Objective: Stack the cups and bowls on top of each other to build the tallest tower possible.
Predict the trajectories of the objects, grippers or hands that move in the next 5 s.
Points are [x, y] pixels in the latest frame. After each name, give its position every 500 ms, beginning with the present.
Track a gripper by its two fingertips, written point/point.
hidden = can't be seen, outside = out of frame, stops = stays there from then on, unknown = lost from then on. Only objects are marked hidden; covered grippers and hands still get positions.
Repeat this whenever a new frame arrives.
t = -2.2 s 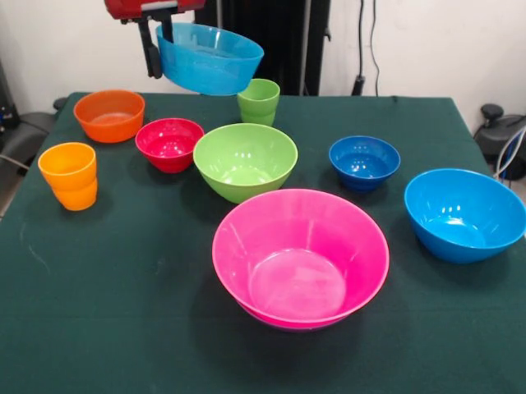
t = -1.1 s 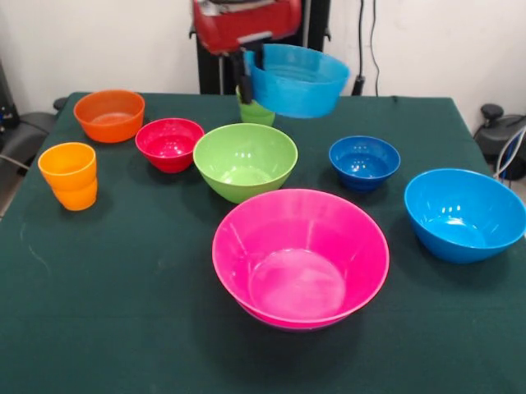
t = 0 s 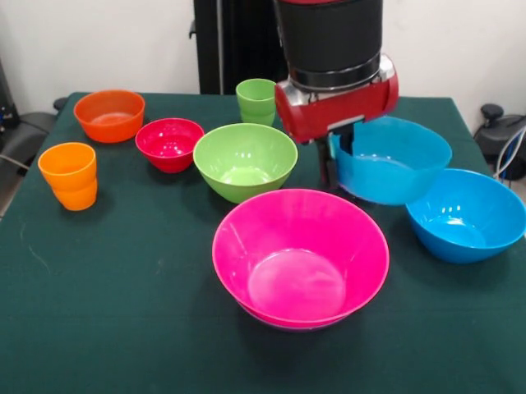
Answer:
translucent blue bowl: [390, 159] [366, 185] [339, 209] [317, 223] [290, 224] [268, 224] [266, 226] [289, 235] [293, 266] [290, 271] [290, 271]
gripper: [345, 181]/[345, 181] [319, 210]/[319, 210] [289, 229]/[289, 229] [267, 247]/[267, 247] [243, 248]/[243, 248] [215, 239]/[215, 239] [220, 247]/[220, 247] [250, 248]/[250, 248] [284, 237]/[251, 246] [283, 234]/[249, 243] [274, 225]/[238, 234]

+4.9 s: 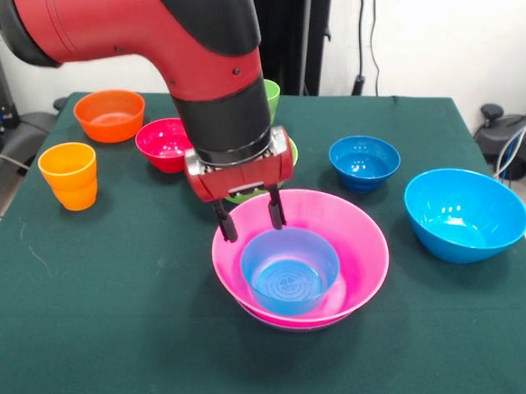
gripper: [277, 228]/[242, 237] [255, 200]/[217, 209] [232, 165]/[192, 173] [208, 156]/[165, 163] [154, 157]/[109, 163] [128, 160]/[81, 164] [107, 139]/[62, 142] [105, 127]/[63, 130] [124, 145]/[85, 149] [134, 164]/[97, 168] [133, 169]/[97, 174]

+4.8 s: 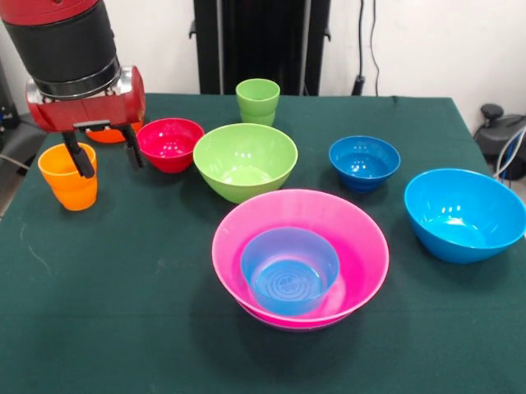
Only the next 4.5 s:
gripper: [136, 169]/[100, 173] [126, 166]/[90, 171] [118, 157]/[84, 161] [126, 161]/[95, 165] [140, 177]/[110, 181] [155, 189]/[127, 194] [123, 168]/[93, 172] [58, 122]/[26, 123] [27, 95]/outside [48, 77]/[18, 77]

